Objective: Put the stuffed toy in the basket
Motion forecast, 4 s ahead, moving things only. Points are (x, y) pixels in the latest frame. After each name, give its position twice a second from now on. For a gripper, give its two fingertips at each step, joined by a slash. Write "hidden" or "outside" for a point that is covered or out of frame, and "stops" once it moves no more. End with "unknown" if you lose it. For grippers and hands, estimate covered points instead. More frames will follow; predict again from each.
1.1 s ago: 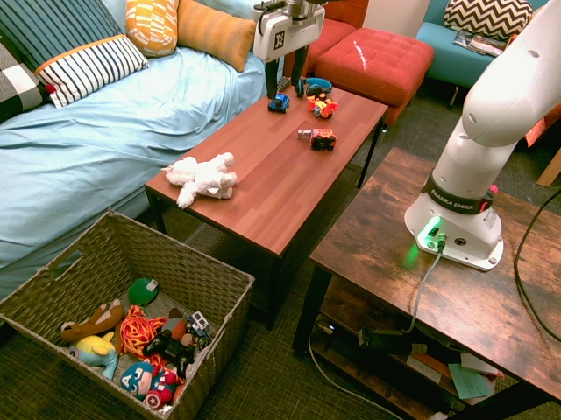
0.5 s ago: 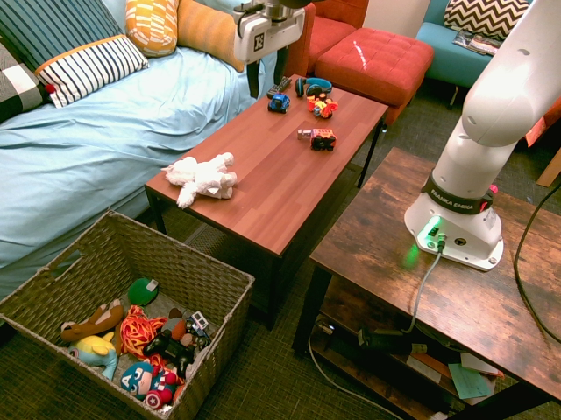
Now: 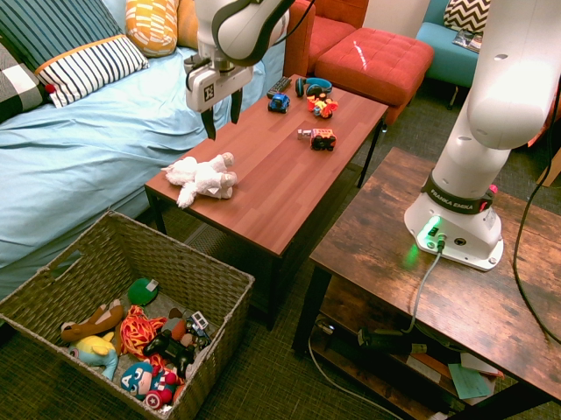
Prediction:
white stuffed animal: (202, 178) (202, 178) (202, 178) (204, 178) (205, 174) (192, 170) (162, 192) (143, 238) (139, 269)
gripper: (234, 119)/(214, 134) (219, 147)/(199, 163) (210, 156)/(191, 172) (211, 165)/(192, 180) (215, 169)/(201, 180) (191, 158)/(186, 162) (165, 178)/(162, 181) (135, 240)/(131, 244) (137, 267)/(133, 272)

